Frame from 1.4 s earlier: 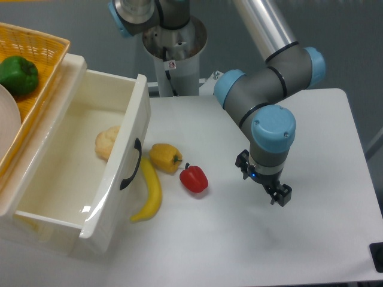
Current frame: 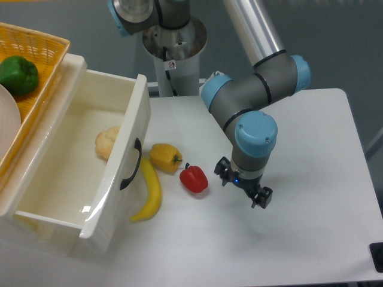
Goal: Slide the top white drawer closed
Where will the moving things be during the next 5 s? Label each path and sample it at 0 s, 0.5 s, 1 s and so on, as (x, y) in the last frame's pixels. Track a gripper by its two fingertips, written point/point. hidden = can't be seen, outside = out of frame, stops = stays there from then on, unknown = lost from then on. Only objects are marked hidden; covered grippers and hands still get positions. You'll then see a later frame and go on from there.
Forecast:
top white drawer with black handle: (84, 159) (84, 159) (84, 159) (84, 159) (84, 159) (84, 159) (84, 159) (81, 158) (75, 157) (69, 156) (61, 154)
gripper: (254, 202)/(227, 182) (228, 207)/(222, 205) (199, 198)/(199, 198) (173, 187)/(173, 187) (154, 183)/(154, 183) (148, 177)/(148, 177) (142, 171)/(142, 171) (139, 167)/(139, 167) (134, 164)/(134, 164) (126, 163)/(126, 163) (117, 162)/(117, 162)

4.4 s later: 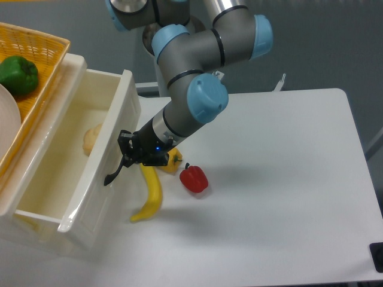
top white drawer with black handle: (70, 156) (62, 154) (54, 153) (46, 151) (40, 150) (35, 149) (32, 148) (27, 148) stops
white drawer cabinet: (37, 155) (37, 155) (37, 155) (37, 155) (35, 155) (34, 154) (34, 154) (30, 153) stops
yellow wicker basket: (18, 90) (18, 90) (18, 89) (18, 89) (15, 88) (13, 88) (13, 88) (9, 87) stops
green bell pepper: (18, 75) (18, 75) (18, 75) (18, 75) (15, 74) (14, 74) (14, 74) (10, 73) stops
gripper: (127, 163)/(127, 163) (118, 162)/(118, 162) (109, 157)/(109, 157) (101, 156)/(101, 156) (93, 155)/(93, 155) (89, 154)/(89, 154) (86, 154)/(86, 154) (81, 153)/(81, 153) (86, 157)/(75, 150) (136, 172)/(117, 164) (212, 187)/(178, 176)

